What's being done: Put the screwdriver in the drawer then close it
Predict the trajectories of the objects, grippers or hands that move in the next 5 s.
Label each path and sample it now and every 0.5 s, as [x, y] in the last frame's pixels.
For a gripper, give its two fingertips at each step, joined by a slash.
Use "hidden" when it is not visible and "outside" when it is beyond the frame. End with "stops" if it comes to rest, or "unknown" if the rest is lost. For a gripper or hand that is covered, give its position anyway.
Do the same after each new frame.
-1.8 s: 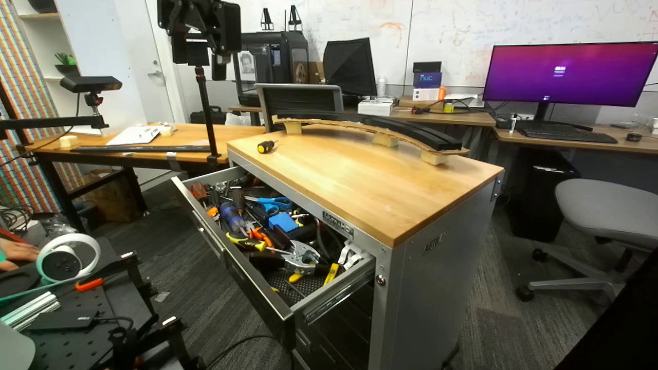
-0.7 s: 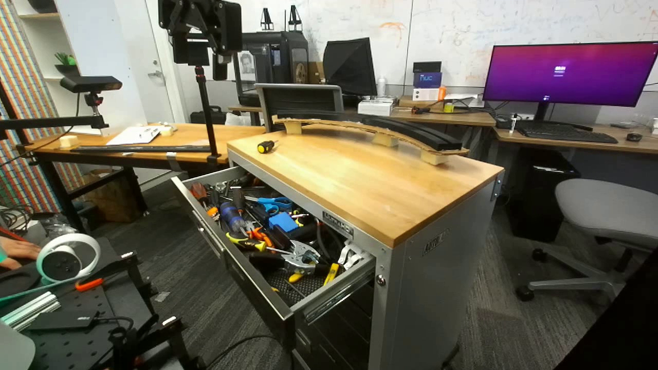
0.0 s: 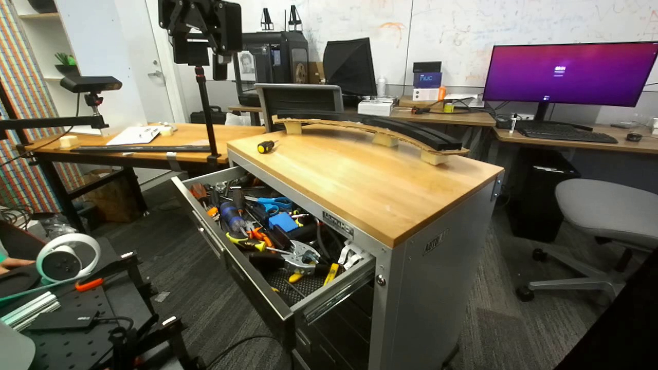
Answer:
black and yellow screwdriver: [267, 146] [267, 146] [267, 146] [267, 146] [267, 146] [267, 146] [267, 146] [267, 146] [263, 148] [235, 156] [211, 172]
gripper: [220, 80]/[183, 66] [220, 80]/[183, 66] [220, 80]/[183, 66] [216, 88]/[180, 73] [206, 118]/[175, 105] [234, 126]/[206, 121] [266, 141]/[241, 141] [279, 149]/[259, 150] [276, 151]/[266, 151] [242, 166]/[230, 166] [222, 173]/[207, 173]

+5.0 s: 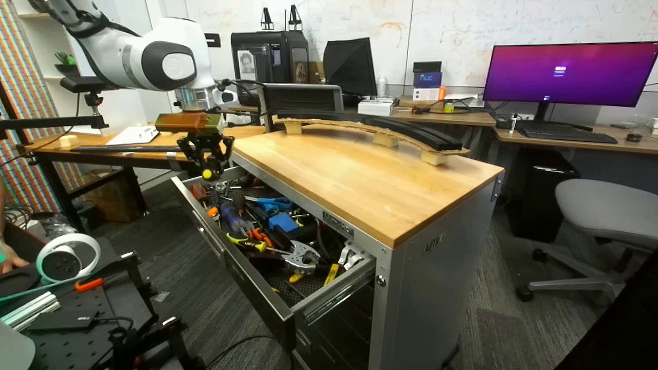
black and yellow screwdriver: [211, 172] [209, 197] hidden hidden hidden hidden hidden hidden hidden hidden hidden
metal tool drawer: [265, 239] [265, 239] [267, 239] [281, 237] [291, 234] [291, 234] [290, 235] [289, 235] [290, 235] [293, 233] [302, 229]
gripper: [222, 173]/[207, 173] [218, 187]/[184, 184] [202, 225]/[180, 218] [214, 224]/[210, 223] [234, 199]/[231, 199] [242, 190]/[239, 191] [225, 186]/[222, 186] [195, 210]/[192, 209] [206, 215]/[202, 215] [226, 198]/[223, 199] [238, 189]/[236, 190]

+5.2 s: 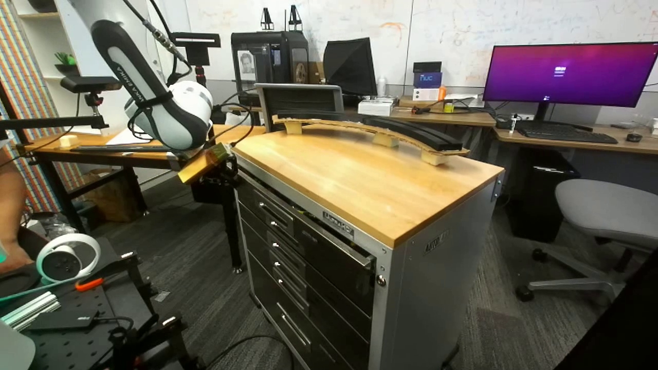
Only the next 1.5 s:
gripper: [238, 184]/[235, 186] [240, 184]/[238, 186] [248, 197]/[242, 202] [272, 214]/[249, 229]

